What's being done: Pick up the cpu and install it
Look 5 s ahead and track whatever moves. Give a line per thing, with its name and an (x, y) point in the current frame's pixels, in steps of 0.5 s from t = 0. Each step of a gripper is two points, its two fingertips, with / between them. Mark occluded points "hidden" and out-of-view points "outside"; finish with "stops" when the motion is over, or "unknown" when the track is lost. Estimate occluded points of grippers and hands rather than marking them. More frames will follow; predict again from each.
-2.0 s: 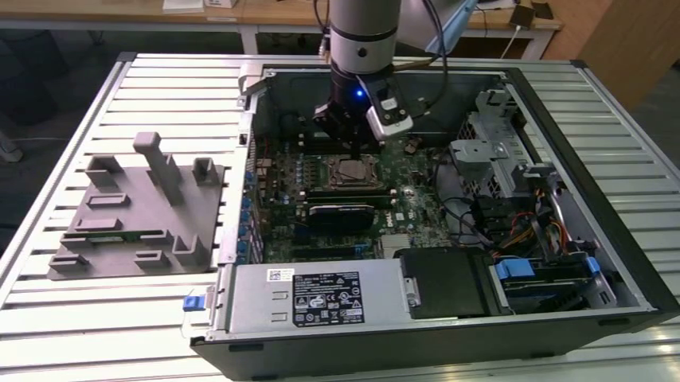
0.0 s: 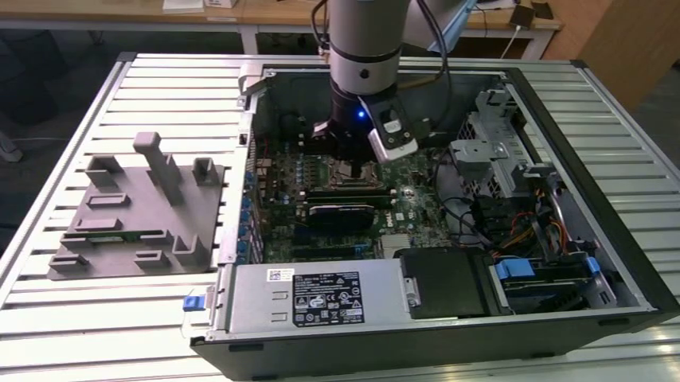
gripper: (355, 177)/(355, 177) (352, 179)/(352, 179) (348, 181)/(347, 181) (343, 183)/(343, 183) (340, 185)/(340, 185) (338, 186)/(338, 186) (336, 187)/(336, 187) stops

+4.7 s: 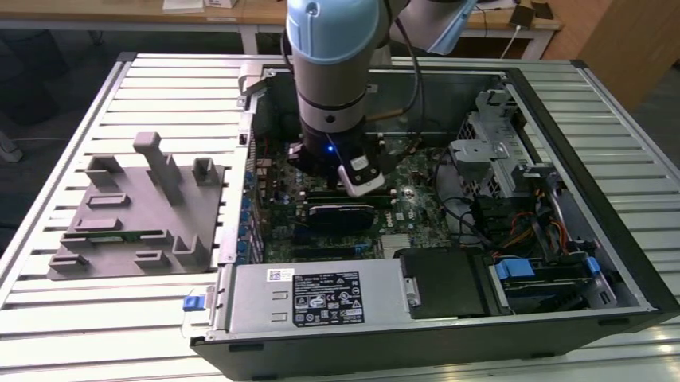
gripper: (332, 188)/(332, 188) (330, 187)/(330, 187) (329, 188)/(329, 188) (329, 187)/(329, 187) (328, 186)/(328, 186) (327, 186)/(327, 186) (327, 184)/(327, 184) (327, 179)/(327, 179) (328, 174)/(327, 174) (328, 168)/(327, 168) (330, 166)/(329, 166)

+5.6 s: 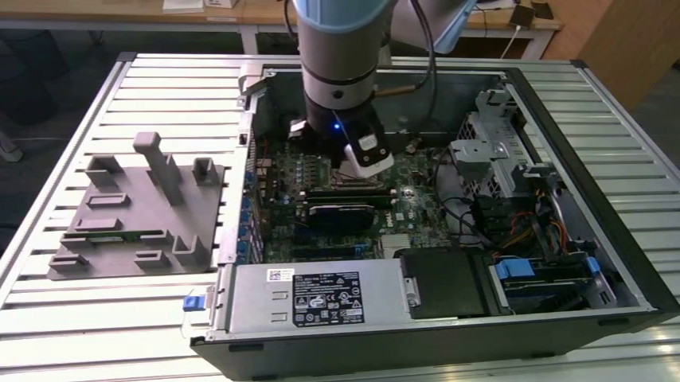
gripper: (338, 168)/(337, 168) (342, 170)/(341, 170) (343, 172)/(343, 172) (342, 175)/(342, 175) (341, 178)/(340, 178) (340, 181)/(339, 181) (338, 184)/(338, 184) (335, 187)/(335, 187) stops

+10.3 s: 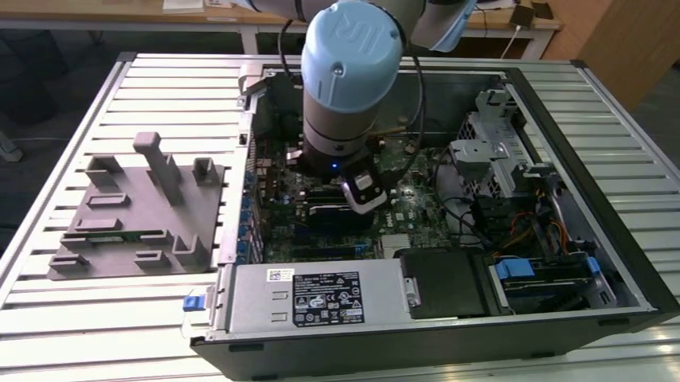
gripper: (327, 181)/(327, 181) (327, 177)/(327, 177) (328, 181)/(327, 181) (335, 182)/(335, 182) (343, 182)/(343, 182) (347, 178)/(346, 178) (349, 173)/(348, 173) (352, 170)/(351, 170) stops

